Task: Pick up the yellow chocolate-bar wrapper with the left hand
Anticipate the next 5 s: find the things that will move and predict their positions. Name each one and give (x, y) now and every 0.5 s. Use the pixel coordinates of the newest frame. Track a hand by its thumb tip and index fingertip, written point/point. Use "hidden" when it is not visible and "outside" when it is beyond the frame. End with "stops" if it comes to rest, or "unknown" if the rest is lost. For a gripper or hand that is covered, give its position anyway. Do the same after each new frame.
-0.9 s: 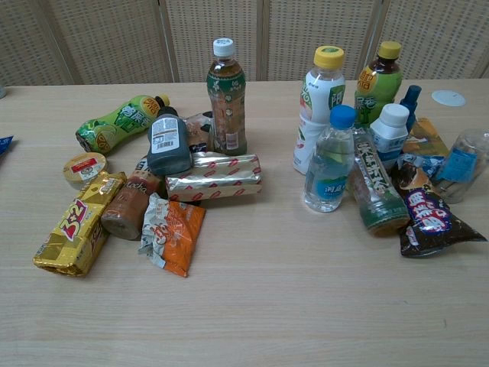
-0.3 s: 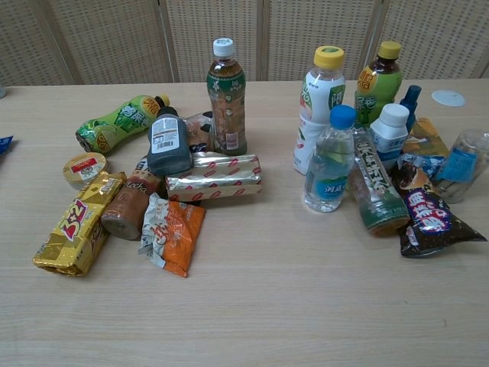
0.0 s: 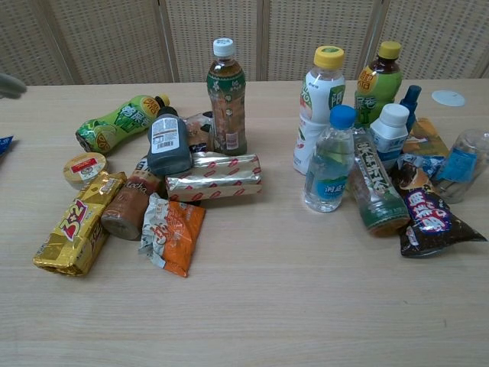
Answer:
yellow 3+2 snack package: (79, 223) (79, 223) (79, 223) (75, 222) (66, 218) (60, 216) (60, 216) (47, 216) (43, 216) stops
left robot hand: (0, 176)/(24, 89) (0, 233)/(69, 183) (14, 288)/(74, 238) (16, 307)/(73, 257) (8, 303)/(42, 254) (0, 261)/(13, 199) (0, 270)/(43, 214) (0, 281)/(31, 234) (0, 239)/(7, 174) (0, 226)/(36, 165) (18, 232)/(64, 175)

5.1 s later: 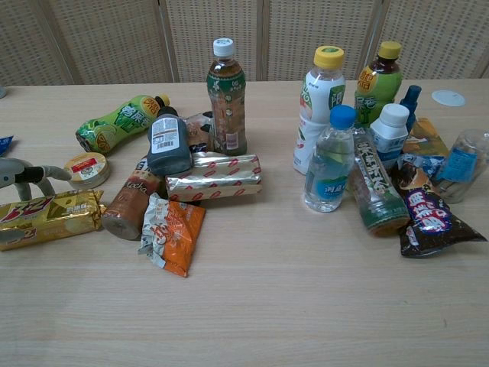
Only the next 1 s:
yellow 3+2 snack package: (43, 220) (43, 220) (45, 196)
left robot hand: (23, 234)/(70, 177) (2, 236)/(70, 183) (32, 209)/(53, 170)

